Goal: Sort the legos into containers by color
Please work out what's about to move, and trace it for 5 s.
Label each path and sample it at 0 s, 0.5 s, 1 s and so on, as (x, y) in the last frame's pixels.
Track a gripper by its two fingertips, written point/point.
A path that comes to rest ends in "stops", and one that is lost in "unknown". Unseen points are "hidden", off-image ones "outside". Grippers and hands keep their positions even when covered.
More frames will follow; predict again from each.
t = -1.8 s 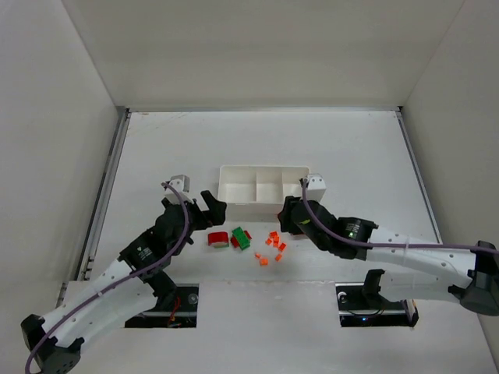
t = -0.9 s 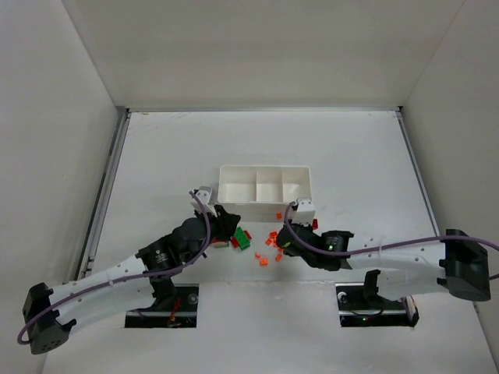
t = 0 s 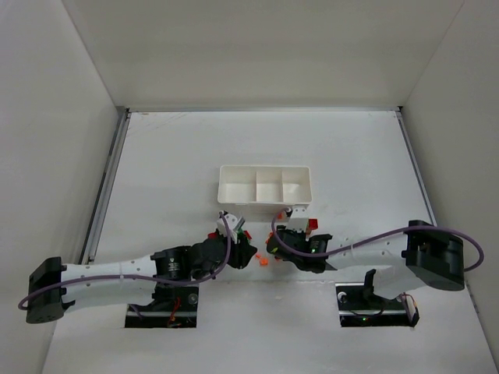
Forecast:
robot's left gripper: (247, 243)/(256, 248) (247, 252)/(259, 260) (250, 259)/(264, 270) (253, 260)/(266, 271) (255, 259)/(267, 268) (259, 258)/(270, 264) (264, 256)/(271, 260) (271, 199)/(278, 200) (290, 185)/(305, 187) (265, 196)/(277, 198) (247, 231)/(258, 235)
robot's right gripper: (277, 246)/(287, 245) (280, 244)/(284, 244) (284, 225)/(288, 225) (299, 183)/(303, 183) (290, 188)/(301, 188) (288, 209)/(299, 209) (293, 213)/(304, 213) (303, 211)/(311, 212) (302, 215)/(309, 216) (287, 235)/(295, 234) (274, 238)/(284, 236)

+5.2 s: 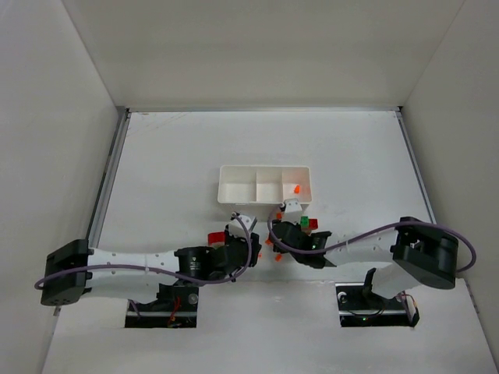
robot's left gripper: (248, 240)/(260, 245) (248, 246)/(262, 253) (249, 249)/(262, 257) (250, 250)/(262, 256) (251, 251)/(261, 256) (258, 251)/(266, 255) (260, 249)/(265, 251) (251, 223)/(257, 224) (252, 214)/(257, 215) (256, 203)/(262, 204) (285, 187)/(291, 188)
robot's right gripper: (273, 238)/(281, 236) (270, 235)/(274, 234) (298, 191)/(302, 192) (296, 181)/(306, 182) (289, 200)/(298, 200) (290, 228)/(298, 227) (287, 240)/(296, 239) (277, 255)/(289, 253) (274, 256)/(280, 255) (279, 255)/(281, 254) (293, 246)/(295, 246)

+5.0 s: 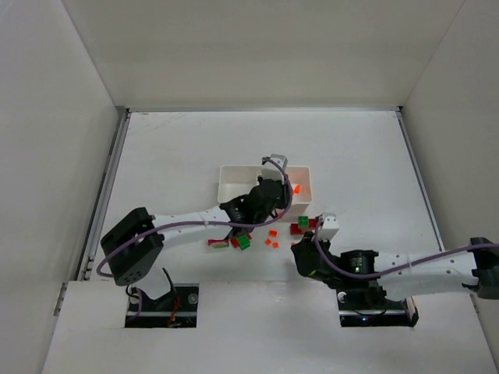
rounded red lego with flower print: (218, 238) (218, 238) hidden (218, 238) (218, 238) (218, 238) (217, 238) (215, 237) (216, 226) (234, 194) (231, 184)
small green lego brick: (220, 244) (220, 244) (220, 244) (220, 244) (220, 244) (220, 244) hidden hidden (216, 233) (227, 204) (221, 191)
robot's left gripper: (285, 187)/(291, 188) (289, 182)/(303, 185) (253, 191)/(266, 193) (212, 214)/(225, 214) (197, 214)/(212, 211) (173, 196)/(187, 187) (167, 199)/(179, 187) (167, 202)/(179, 190) (177, 199)/(188, 190) (205, 198)/(211, 192) (217, 192)/(221, 188)
robot's right gripper: (294, 246)/(295, 246) (309, 220)/(311, 220) (302, 191)/(303, 191) (294, 184)/(303, 184) (250, 225)/(258, 218) (223, 243)/(235, 226) (212, 247)/(222, 228) (216, 245)/(220, 237) (216, 231)/(223, 223) (233, 202)/(240, 201) (231, 184)/(235, 186)

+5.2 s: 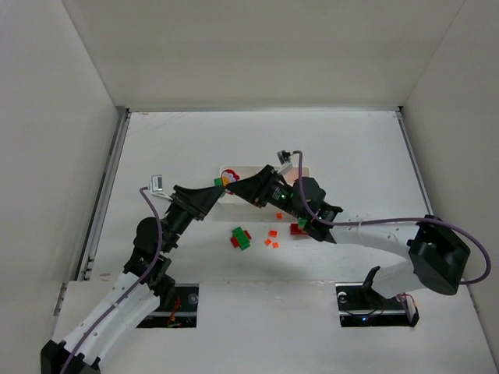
rounded red lego with flower print: (230, 180) (230, 179) (236, 178) (256, 178) (268, 174) (269, 177) (271, 195) stops
small green lego brick: (219, 185) (219, 185) (218, 184) (219, 183) (224, 186) (229, 192) (231, 190) hidden hidden hidden (229, 190)
robot's left gripper: (220, 190)/(223, 185) (217, 184)/(220, 181) (219, 183)/(221, 181) (213, 181)/(216, 179) (223, 189)/(227, 187) (226, 194)/(232, 192) (230, 188)/(238, 186) (235, 182)/(245, 182) (226, 176)/(240, 175) (206, 199)/(218, 196) (205, 215)/(216, 212)
robot's right gripper: (228, 185)/(231, 187) (228, 182)/(229, 185) (230, 182)/(231, 186) (254, 176)/(255, 179) (265, 186)/(270, 188) (267, 181)/(276, 183) (269, 178)/(280, 179) (266, 226)/(276, 223) (242, 242)/(257, 235) (233, 244)/(248, 236) (232, 239)/(246, 232)

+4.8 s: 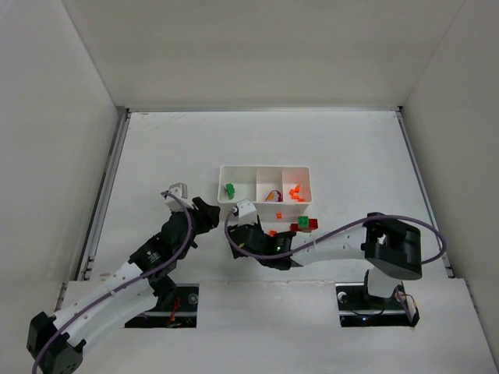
flat green lego plate: hidden hidden hidden hidden (250, 204) (255, 195) (253, 192) (251, 190) (252, 189) (259, 190) (254, 185)
long red lego brick: hidden hidden hidden (240, 234) (244, 208) (249, 197) (247, 194) (245, 191) (243, 189) (240, 187) (235, 186)
flat green lego plate: hidden hidden hidden hidden (243, 211) (245, 200) (242, 196) (240, 193) (237, 191) (234, 188) (229, 187)
robot's left gripper: (206, 210)/(217, 207) (203, 215)/(214, 212) (202, 217)/(213, 213) (201, 218)/(214, 214) (217, 216)/(230, 212) (230, 208)/(238, 206) (234, 202)/(238, 201) (237, 204)/(242, 202) (239, 203)/(242, 202) (237, 201)/(239, 200) (230, 198)/(232, 197)
robot's right gripper: (232, 241)/(247, 234) (234, 239)/(248, 232) (235, 237)/(245, 231) (241, 234)/(249, 230) (249, 209)/(255, 209) (255, 199)/(257, 202) (254, 192)/(254, 196) (251, 192)/(250, 196) (248, 193)/(247, 197) (258, 195)/(256, 199) (254, 188)/(254, 192)

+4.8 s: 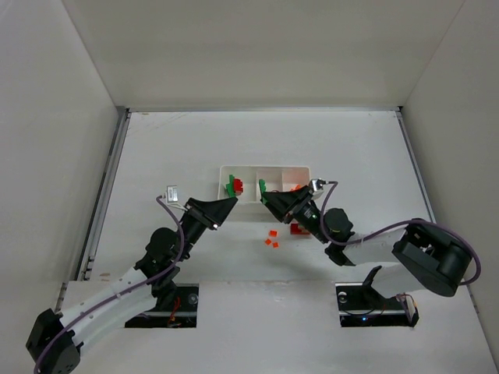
flat green lego plate: (263, 190) (243, 178) (242, 186) (242, 192) stops
long red lego brick: (238, 185) (231, 187) (233, 193) (238, 201) (249, 210) (252, 214) (254, 215) (260, 210) (267, 201) (272, 192) (273, 187)
flat green lego plate: (232, 186) (225, 187) (227, 193) (232, 201) (243, 210) (246, 213) (246, 213) (241, 201) (234, 184) (231, 182) hidden
robot's left gripper: (233, 198)/(235, 197) (226, 199)/(229, 198) (228, 208)/(231, 206) (231, 211)/(233, 208) (242, 222)/(243, 218) (245, 227)/(246, 223) (244, 227)/(246, 223) (241, 221)/(242, 217) (234, 194)/(238, 189) (227, 192)/(238, 185) (230, 191)/(239, 187)
robot's right gripper: (263, 193)/(262, 197) (243, 181)/(246, 186) (242, 185)/(248, 191) (258, 180)/(264, 181) (252, 215)/(266, 199) (247, 221)/(257, 208) (248, 218)/(254, 211) (260, 211)/(266, 205) (265, 200)/(273, 196) (272, 189)/(280, 187) (271, 182)/(279, 181)

